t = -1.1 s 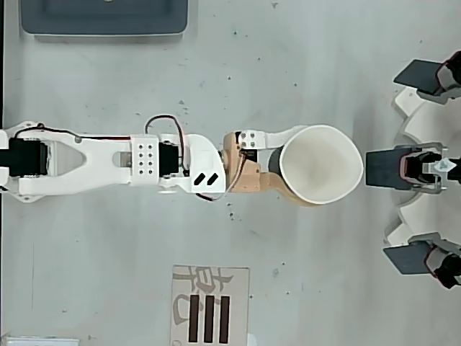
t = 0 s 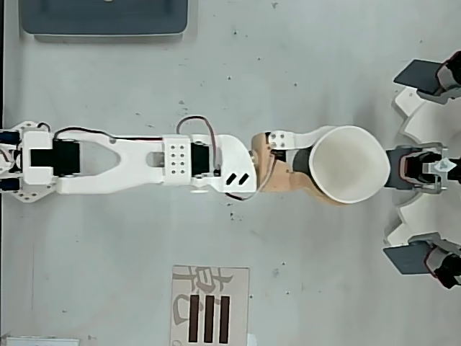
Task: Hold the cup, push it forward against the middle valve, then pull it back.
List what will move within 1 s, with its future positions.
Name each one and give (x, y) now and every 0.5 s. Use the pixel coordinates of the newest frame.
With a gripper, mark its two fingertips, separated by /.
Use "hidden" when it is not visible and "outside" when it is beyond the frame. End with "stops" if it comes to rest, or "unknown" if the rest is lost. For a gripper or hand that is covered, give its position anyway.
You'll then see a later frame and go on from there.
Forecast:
white paper cup: (344, 164) (369, 165) (336, 165)
dark gray valve lever: (396, 169) (413, 169) (398, 169)
white and tan gripper: (355, 136)/(349, 203) (381, 136)/(376, 204) (348, 136)/(341, 204)

